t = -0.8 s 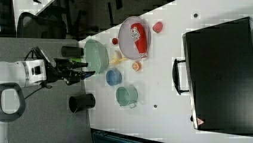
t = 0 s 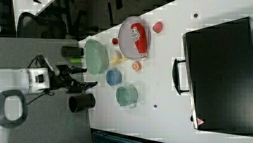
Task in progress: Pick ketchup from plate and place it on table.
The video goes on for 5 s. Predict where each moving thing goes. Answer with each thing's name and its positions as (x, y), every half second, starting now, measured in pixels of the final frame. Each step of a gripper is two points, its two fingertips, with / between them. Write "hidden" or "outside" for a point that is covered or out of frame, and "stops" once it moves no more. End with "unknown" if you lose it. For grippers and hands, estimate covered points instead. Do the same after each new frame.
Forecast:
red ketchup bottle: (140, 39) (140, 39) (140, 39) (140, 39) (140, 39) (139, 39) (137, 37) (134, 35) (116, 46) (107, 59) (138, 78)
black two-finger gripper: (87, 70)/(97, 83) (104, 65)/(114, 76) (119, 59)/(127, 67) (131, 52)/(136, 55) (137, 45)/(141, 47) (140, 41)/(143, 42) (138, 38)/(142, 39) (136, 36)/(140, 37) (117, 47)/(121, 48) (107, 61)/(112, 61) (138, 81)/(142, 82)

